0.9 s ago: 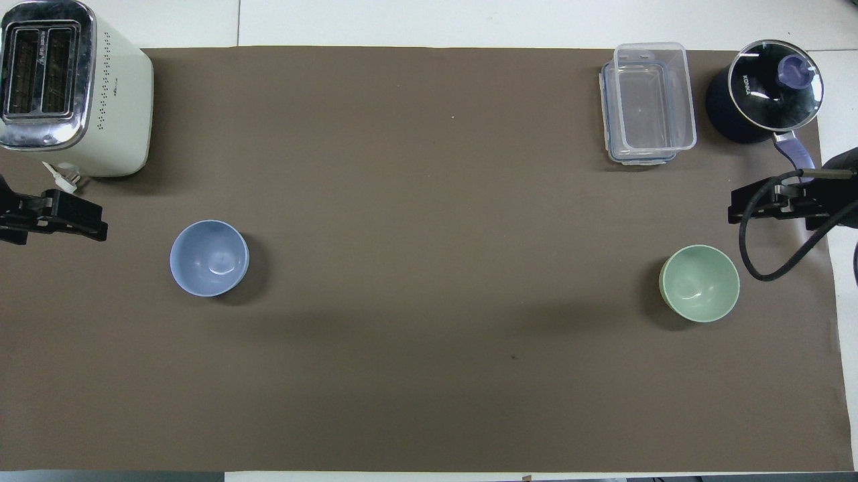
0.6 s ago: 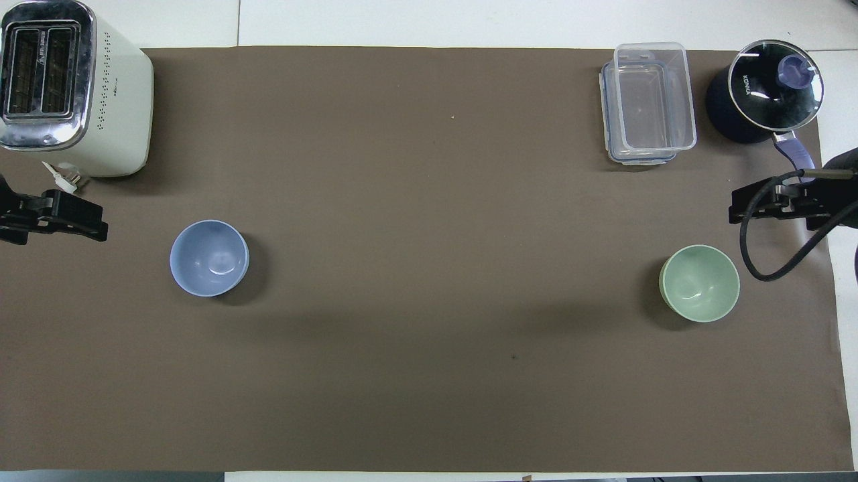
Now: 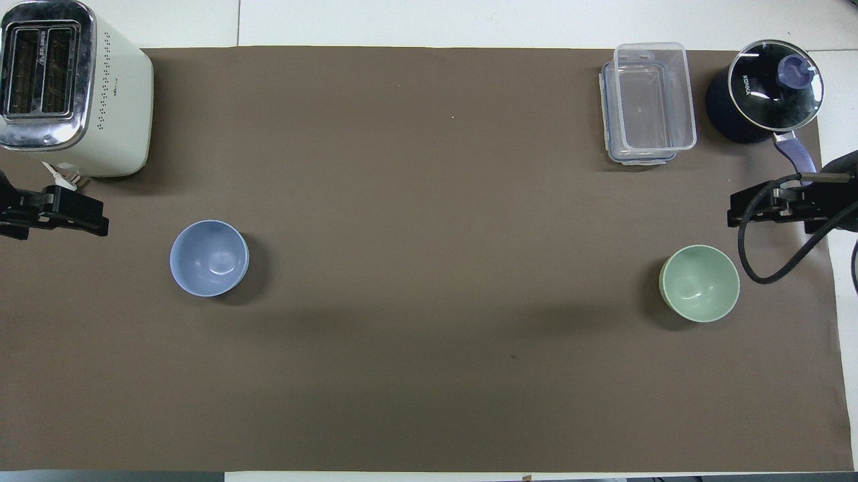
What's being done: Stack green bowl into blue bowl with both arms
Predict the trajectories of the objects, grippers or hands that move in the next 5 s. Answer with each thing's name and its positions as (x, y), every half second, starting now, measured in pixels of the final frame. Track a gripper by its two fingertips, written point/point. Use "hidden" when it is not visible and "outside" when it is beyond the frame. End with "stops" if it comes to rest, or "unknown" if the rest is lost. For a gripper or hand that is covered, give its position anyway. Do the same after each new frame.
blue bowl: (209, 258) (209, 258) (209, 258) (209, 258) (211, 262) (229, 236) (370, 249) (414, 274) stops
green bowl: (700, 284) (700, 284) (700, 284) (700, 284) (700, 284) (700, 284) (703, 275) (714, 249) (628, 244) (513, 257) (440, 268)
robot's left gripper: (90, 222)/(12, 226) (145, 222)/(82, 224) (183, 248)/(134, 246) (186, 253)/(146, 250) (177, 256)/(167, 255) (185, 234)/(183, 234) (343, 244)/(340, 244) (376, 270)/(373, 269) (390, 267)/(350, 267) (238, 210)/(179, 215) (104, 219)/(35, 222)
robot's right gripper: (807, 223)/(733, 217) (790, 228)/(720, 223) (769, 258)/(709, 254) (777, 276)/(724, 278) (763, 280)/(715, 282) (744, 280)/(720, 280) (736, 275)/(733, 275) (753, 246)/(750, 246) (666, 241)/(663, 241) (553, 250)/(550, 250) (470, 263)/(467, 263)

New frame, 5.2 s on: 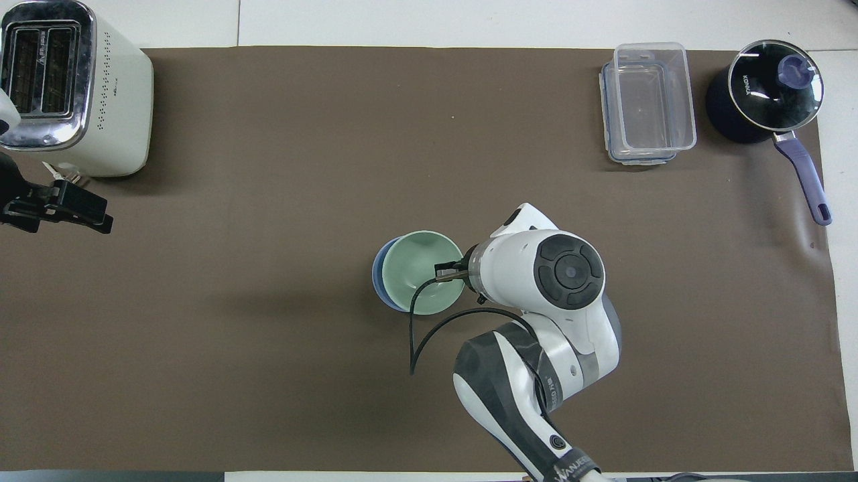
green bowl: (424, 272) (411, 274) stops
robot's left gripper: (94, 221)/(23, 221) (101, 212)/(29, 209) (103, 209)/(31, 206) (103, 208)/(32, 205) (104, 209)/(33, 205) (104, 208)/(32, 205) (111, 208)/(39, 204) (104, 219)/(30, 214) (104, 232)/(29, 227) stops
robot's right gripper: (461, 266)/(458, 267) (441, 271)/(439, 271) (442, 269)/(439, 269) (443, 268)/(440, 268) (449, 265)/(437, 266) (529, 238)/(477, 240) (669, 226)/(611, 222) (744, 207)/(682, 197) (779, 181)/(710, 171) (795, 196)/(722, 187) (801, 207)/(728, 197)

